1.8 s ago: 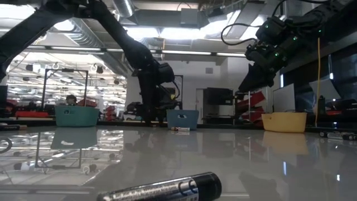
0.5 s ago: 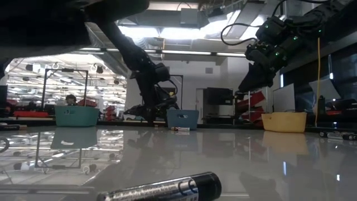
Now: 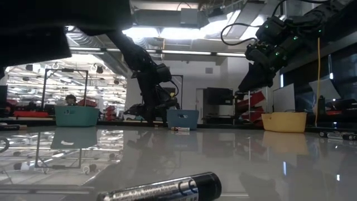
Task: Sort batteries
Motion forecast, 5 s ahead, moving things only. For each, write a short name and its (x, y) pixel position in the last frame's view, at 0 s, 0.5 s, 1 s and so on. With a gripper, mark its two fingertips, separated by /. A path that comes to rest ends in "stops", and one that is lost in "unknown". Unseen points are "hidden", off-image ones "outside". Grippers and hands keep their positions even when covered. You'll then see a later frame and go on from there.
robot's left gripper: (150, 126)/(161, 125) (152, 126)/(162, 125) (154, 126)/(162, 126) (155, 127)/(163, 126) (160, 112)/(163, 112) (162, 114)/(162, 114) (158, 124)/(158, 124) (167, 121)/(167, 121) (171, 114)/(171, 114) (165, 123)/(165, 123) (162, 129)/(162, 129)
robot's right gripper: (239, 89)/(241, 91) (234, 84)/(236, 87) stops

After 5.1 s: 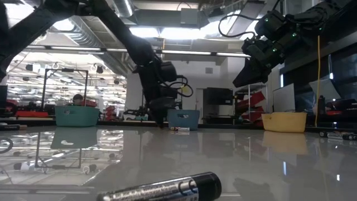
silver and black battery: (160, 193) (160, 193) (160, 193) (160, 193) (160, 193) (160, 193) (136, 186) (181, 121) (232, 99) (266, 98) hidden
robot's left gripper: (161, 130)/(161, 130) (159, 113)/(159, 113) (142, 98)/(142, 98) (151, 98)/(151, 98) (155, 90)/(155, 90) (166, 77)/(166, 77) (166, 78)/(166, 78) (165, 59)/(165, 59) (151, 62)/(151, 61) (146, 69)/(149, 68) (144, 75)/(146, 75)
robot's right gripper: (234, 84)/(235, 86) (233, 84)/(234, 87) (232, 81)/(226, 87) (256, 32)/(235, 43) (277, 30)/(220, 54) (233, 173)/(185, 165) (200, 199)/(192, 196) (197, 116)/(196, 116) (238, 90)/(238, 90) (265, 98)/(266, 98) (282, 114)/(284, 113)

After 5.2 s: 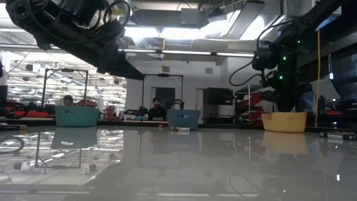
silver and black battery: hidden hidden hidden hidden hidden hidden hidden hidden hidden (178, 30) (219, 60)
robot's left gripper: (142, 79)/(144, 79) (141, 80)/(143, 80) (98, 89)/(97, 87) (24, 105)/(6, 103) outside outside outside outside (107, 71)/(106, 70) (182, 35)/(182, 35) (231, 62)/(231, 62)
robot's right gripper: (281, 116)/(286, 114) (268, 102)/(273, 100) (204, 59)/(207, 62) (197, 44)/(196, 47) (198, 47)/(197, 49) (198, 47)/(197, 49) (206, 60)/(206, 60) (218, 61)/(218, 61) (212, 50)/(210, 54) (218, 58)/(220, 59) (254, 73)/(260, 73)

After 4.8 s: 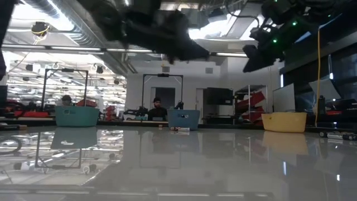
silver and black battery: (208, 54) (234, 70) (244, 79) (251, 61) (250, 60) (249, 60) (249, 60) (251, 68) (274, 95) hidden hidden
robot's left gripper: (211, 56)/(212, 55) (247, 73)/(247, 73) (245, 79)/(245, 79) (252, 62)/(252, 61) (252, 59)/(252, 59) (252, 59)/(252, 58) (252, 59)/(252, 58) (238, 80)/(242, 75) (209, 87)/(209, 82) (166, 91)/(166, 90) (161, 81)/(160, 81)
robot's right gripper: (244, 72)/(249, 72) (248, 71)/(252, 72) (251, 55)/(252, 60) (252, 52)/(252, 57) (249, 54)/(249, 59) (245, 54)/(244, 59) (244, 56)/(244, 57) (245, 61)/(245, 61) (274, 96)/(275, 96) (277, 114)/(281, 114) (271, 110)/(277, 110)

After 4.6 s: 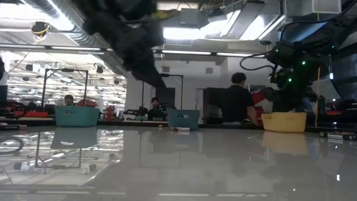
dark cylindrical battery: (329, 135) (329, 135) (329, 135) (329, 135) (329, 135) (329, 135) (326, 134) (285, 112) (217, 87) (186, 102) (181, 110)
robot's left gripper: (163, 89)/(163, 89) (161, 82)/(160, 82) (161, 88)/(160, 88) (166, 94)/(162, 94) (162, 100)/(156, 101) (158, 104)/(150, 107) (155, 109)/(146, 112) (148, 103)/(143, 106) (145, 80)/(147, 79) (141, 86)/(142, 86) (140, 88)/(141, 86)
robot's right gripper: (273, 115)/(278, 115) (270, 106)/(276, 106) (275, 87)/(281, 91) (304, 112)/(320, 113) (316, 128)/(337, 127) (315, 136)/(336, 136) (311, 136)/(331, 135) (277, 115)/(289, 118) (208, 79)/(217, 86) (179, 101)/(189, 105) (180, 106)/(191, 111)

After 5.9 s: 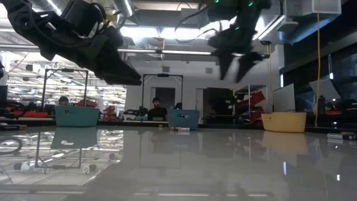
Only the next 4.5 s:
black and copper battery: (350, 135) (350, 135) (350, 135) (350, 135) (350, 135) (339, 134) (326, 133) (320, 132) (318, 131) (317, 131)
robot's right gripper: (225, 80)/(239, 83) (300, 113)/(318, 105) (327, 126)/(349, 123) (321, 127)/(346, 126) (324, 129)/(352, 128) (312, 134)/(336, 133) (298, 117)/(316, 114) (296, 113)/(309, 109) (304, 117)/(315, 113) (310, 124)/(316, 118)

